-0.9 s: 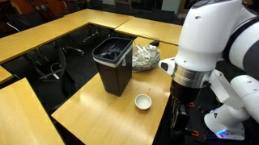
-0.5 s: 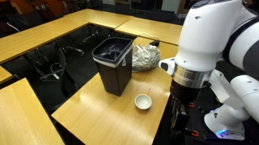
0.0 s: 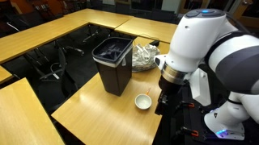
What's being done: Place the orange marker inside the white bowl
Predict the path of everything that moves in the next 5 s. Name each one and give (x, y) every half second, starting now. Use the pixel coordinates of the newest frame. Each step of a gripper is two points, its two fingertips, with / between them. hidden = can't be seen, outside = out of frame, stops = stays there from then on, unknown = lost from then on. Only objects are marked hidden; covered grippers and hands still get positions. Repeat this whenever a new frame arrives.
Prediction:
gripper: (162, 97)/(157, 113) (153, 89)/(144, 97) (153, 86)/(142, 89) (155, 87)/(144, 85) (160, 88)/(151, 84) (158, 92)/(150, 88) (156, 92)/(147, 88) (155, 92)/(146, 87) (152, 91)/(146, 88) (151, 91)/(147, 89) (150, 88)/(149, 88)

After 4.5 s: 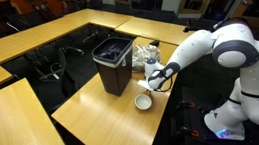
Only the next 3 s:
gripper: (150, 91)/(148, 90) (150, 88)/(149, 87) (151, 81)/(149, 81) (149, 90)/(147, 90) (147, 97)/(146, 96) (146, 99)/(143, 98) (148, 96)/(140, 94)

